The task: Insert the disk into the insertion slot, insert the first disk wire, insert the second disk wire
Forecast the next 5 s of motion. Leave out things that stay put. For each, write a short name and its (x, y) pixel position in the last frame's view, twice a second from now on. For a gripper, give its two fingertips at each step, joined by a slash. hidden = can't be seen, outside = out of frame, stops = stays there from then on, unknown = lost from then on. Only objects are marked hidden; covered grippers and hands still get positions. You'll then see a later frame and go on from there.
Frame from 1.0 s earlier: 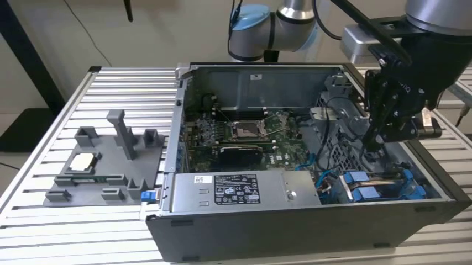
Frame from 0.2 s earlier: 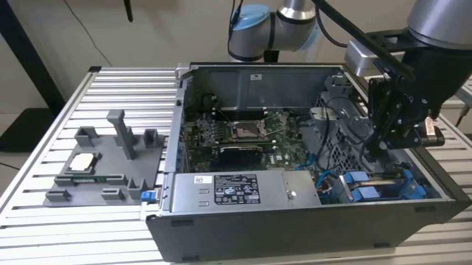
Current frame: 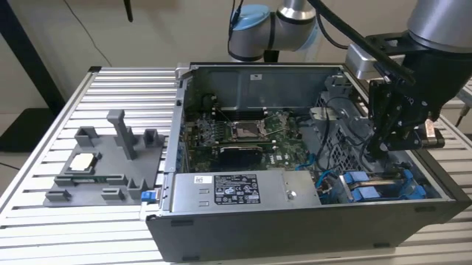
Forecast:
gripper: (374, 151)/(376, 154) (375, 152)/(376, 155) (375, 153)/(376, 156) (376, 155)/(377, 158) (375, 158)/(377, 161) (375, 161)/(377, 164) (377, 163)/(379, 166) (378, 164)/(380, 167) (379, 165)/(381, 168) (381, 168)/(383, 171) (381, 169)/(383, 172)

